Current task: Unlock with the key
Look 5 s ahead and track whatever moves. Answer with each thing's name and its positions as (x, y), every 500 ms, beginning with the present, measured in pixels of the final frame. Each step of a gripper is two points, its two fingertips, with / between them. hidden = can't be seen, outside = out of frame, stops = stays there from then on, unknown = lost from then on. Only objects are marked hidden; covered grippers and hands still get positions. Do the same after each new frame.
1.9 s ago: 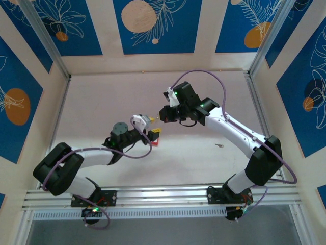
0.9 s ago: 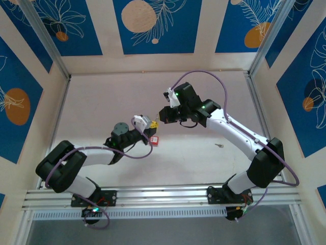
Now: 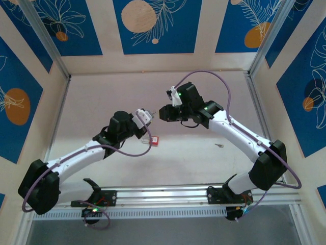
silver keys on a ring: (153, 113) (154, 117) (156, 120) (158, 120) (158, 119) (157, 119) (157, 120) (158, 120) (162, 115) (167, 112) (170, 115)
robot's left gripper: (150, 118)/(150, 118) (150, 118)/(150, 118) (151, 118)/(151, 118) (153, 117)/(153, 117) (153, 116)/(153, 116) (152, 116)/(152, 116) (152, 118)/(152, 118) (152, 118)/(152, 118) (157, 109)/(157, 109) (160, 109)/(160, 109) (166, 112)/(166, 112)
robot's right gripper: (159, 115)/(162, 115) (166, 114)/(172, 118) (163, 115)/(166, 119) (158, 114)/(160, 120) (158, 116)/(159, 119) (159, 119)/(160, 121) (160, 119)/(160, 121) (159, 116)/(161, 121) (165, 112)/(168, 118) (173, 110)/(175, 114) (174, 113)/(175, 115)

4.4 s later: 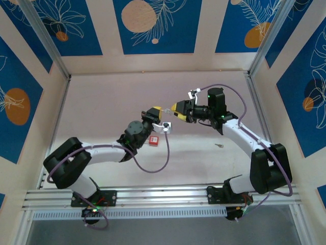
silver keys on a ring: (166, 111) (170, 114) (171, 117) (171, 117) (171, 112) (175, 115) (179, 118) (182, 121) stops
robot's left gripper: (160, 108)/(160, 108) (164, 111)/(164, 111) (166, 113)/(166, 113) (166, 114)/(166, 114) (162, 106)/(165, 117) (142, 100)/(154, 112) (138, 121)/(150, 135) (148, 131)/(157, 145) (149, 132)/(156, 147) (148, 138)/(155, 151) (149, 141)/(156, 153)
robot's right gripper: (172, 109)/(175, 113) (173, 112)/(175, 115) (174, 114)/(174, 116) (173, 117)/(173, 118) (175, 112)/(175, 113) (183, 113)/(183, 113) (185, 116)/(185, 117) (186, 121)/(186, 121) stops

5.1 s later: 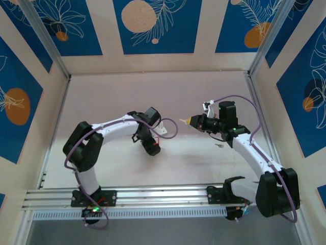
silver keys on a ring: (184, 121) (185, 121) (185, 121) (186, 121) (188, 121) (187, 124) (183, 128) (179, 131) (176, 133) (174, 135) (172, 136)
red padlock: (152, 141) (152, 141) (152, 141) (152, 141) (152, 142) (153, 142) (158, 137) (160, 134) hidden hidden hidden
robot's left gripper: (148, 140)/(156, 152) (149, 134)/(155, 148) (148, 135)/(154, 149) (151, 135)/(154, 147) (152, 140)/(154, 145) (154, 137)/(156, 142) (156, 134)/(158, 139) (161, 132)/(163, 138) (161, 136)/(163, 142) stops
robot's right gripper: (188, 121)/(188, 121) (188, 121)/(189, 122) (188, 121)/(189, 122) (190, 121)/(190, 121) (192, 122)/(192, 122) (190, 124)/(191, 124) (188, 127)/(188, 128) (181, 131)/(181, 131) (179, 133)/(180, 133) (177, 134)/(177, 134) (175, 136)/(176, 136)

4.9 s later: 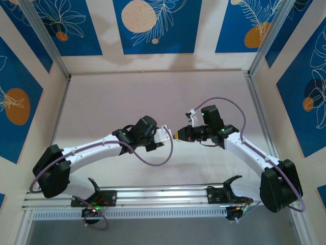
silver keys on a ring: (173, 136) (172, 137) (172, 136) (173, 136) (174, 135) (173, 135) (173, 133) (173, 128) (174, 123) (175, 121) (177, 122)
robot's left gripper: (161, 134)/(163, 141) (160, 136)/(162, 143) (160, 136)/(162, 143) (162, 138)/(164, 144) (162, 137)/(163, 143) (162, 138)/(164, 144) (163, 139)/(165, 145) (171, 130)/(173, 136) (165, 121)/(167, 127) (169, 116)/(169, 120) (172, 119)/(172, 122)
robot's right gripper: (175, 136)/(176, 136) (174, 137)/(174, 137) (173, 137)/(173, 138) (173, 138)/(174, 138) (172, 137)/(173, 137) (172, 137)/(172, 137) (171, 138)/(171, 138) (176, 127)/(180, 128) (187, 119)/(192, 120) (187, 116)/(193, 118) (183, 119)/(185, 120)

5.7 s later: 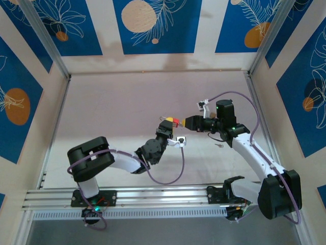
red padlock: (172, 121) (172, 121) (172, 122) (172, 123) (172, 124) (174, 122) (177, 122) (178, 122) (181, 119) (185, 118) (187, 118)
robot's left gripper: (172, 119)/(172, 123) (172, 119)/(172, 123) (172, 120)/(172, 124) (172, 122)/(172, 125) (172, 123)/(172, 126) (175, 119)/(175, 123) (178, 121)/(178, 124) (179, 120)/(179, 123) (179, 119)/(179, 123) (169, 116)/(173, 126) (148, 100)/(158, 111)
robot's right gripper: (182, 122)/(186, 123) (181, 126)/(185, 127) (182, 126)/(187, 126) (183, 125)/(187, 126) (182, 124)/(187, 126) (182, 120)/(186, 128) (181, 119)/(182, 125) (181, 119)/(182, 124) (182, 119)/(182, 123) (189, 114)/(190, 118) (191, 116)/(191, 119)

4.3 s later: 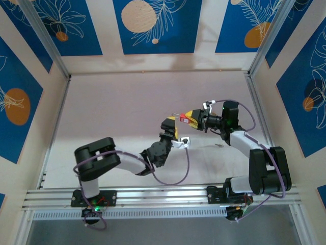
red padlock: (183, 118) (187, 117) (185, 120) (184, 122) (182, 124) (181, 124) (180, 127) stops
robot's left gripper: (174, 118)/(176, 127) (152, 105)/(161, 118) (149, 104)/(161, 113) (152, 105)/(166, 111) (156, 107)/(169, 112) (154, 109)/(165, 118) (170, 119)/(172, 129) (174, 124)/(174, 128) (174, 126)/(174, 127) (171, 125)/(171, 125) (170, 124)/(170, 124)
robot's right gripper: (186, 115)/(187, 119) (191, 115)/(192, 118) (189, 118)/(190, 121) (188, 120)/(188, 123) (186, 121)/(187, 124) (186, 122)/(187, 125) (184, 124)/(185, 127) stops

